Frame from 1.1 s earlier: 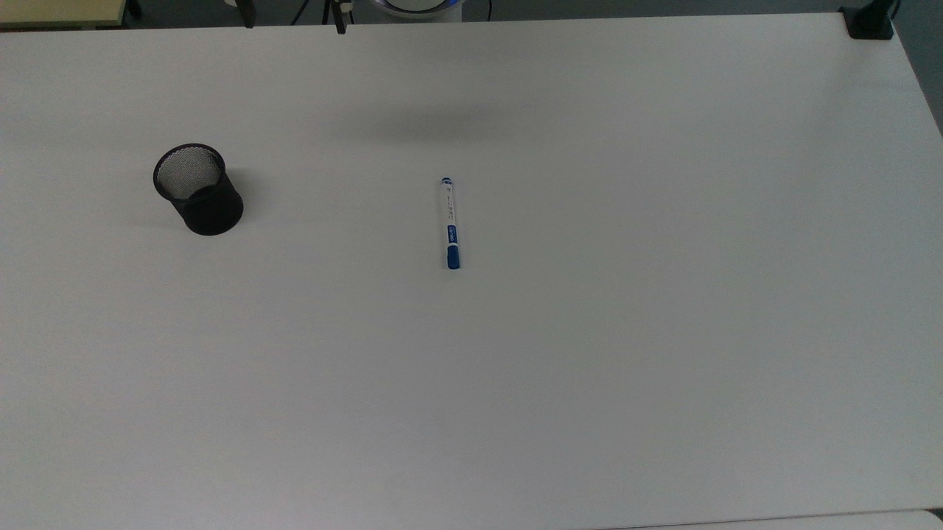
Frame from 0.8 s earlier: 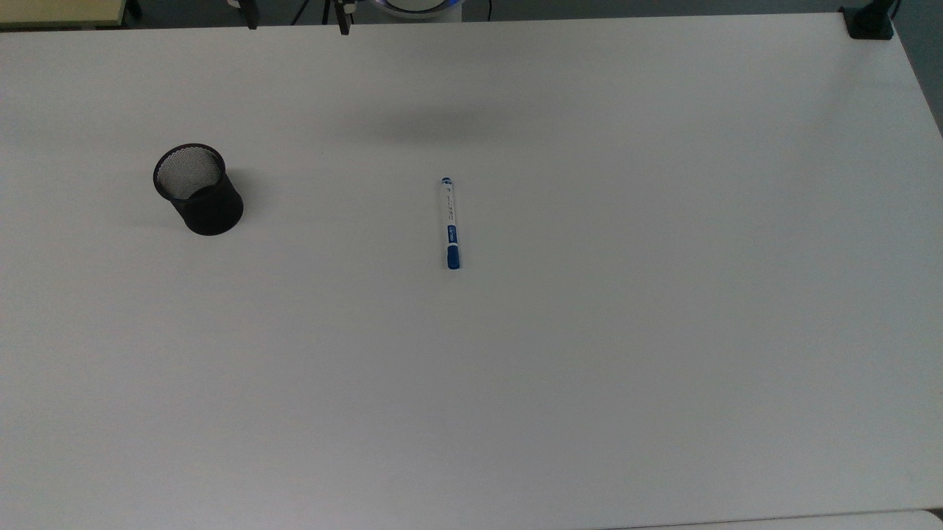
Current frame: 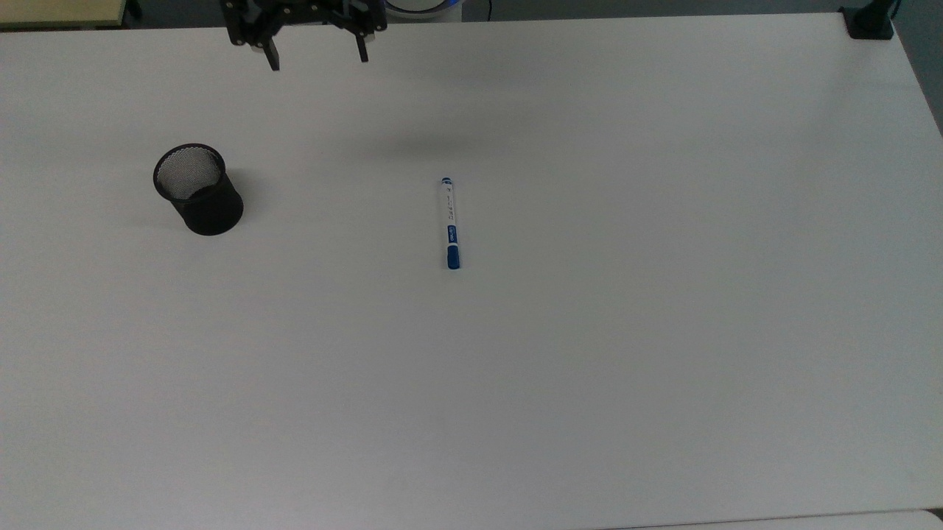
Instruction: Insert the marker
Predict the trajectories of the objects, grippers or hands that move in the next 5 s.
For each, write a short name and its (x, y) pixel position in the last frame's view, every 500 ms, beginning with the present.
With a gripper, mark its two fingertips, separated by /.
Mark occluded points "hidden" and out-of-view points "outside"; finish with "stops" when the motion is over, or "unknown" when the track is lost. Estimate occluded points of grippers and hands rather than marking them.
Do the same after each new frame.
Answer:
blue and white marker: (451, 224) (451, 224) (451, 224) (451, 224) (451, 225) (391, 212) (230, 155) (155, 160) (161, 183) (191, 191) (192, 191)
gripper: (282, 66)/(362, 58) (365, 156)/(439, 155) (401, 227)/(465, 233) (426, 249)/(478, 255) (447, 257)/(459, 258) (399, 250)/(411, 252) (232, 183)/(247, 185) (150, 179)/(165, 180) (153, 207)/(167, 209) (143, 204)/(189, 209) (117, 146)/(193, 151)

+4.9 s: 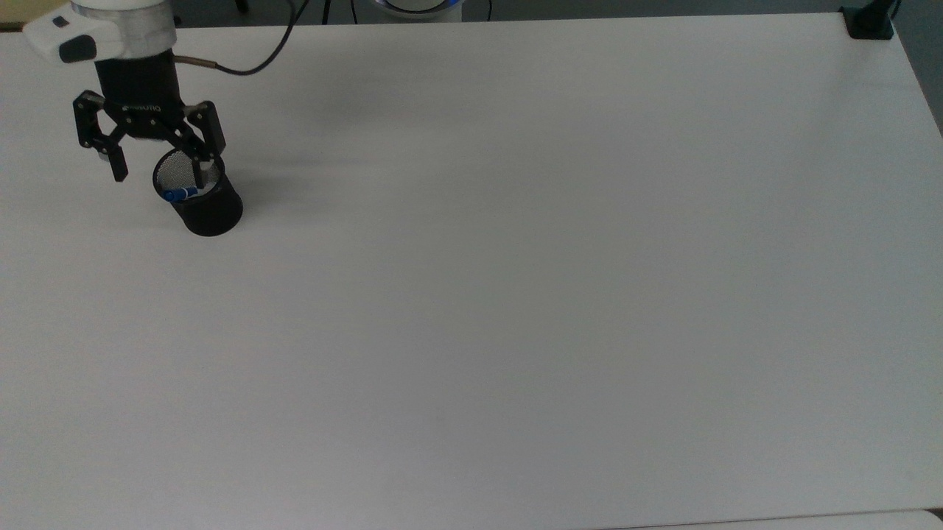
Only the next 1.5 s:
gripper: (124, 178)/(199, 184) (115, 36)/(192, 31) outside (260, 4)/(342, 14)

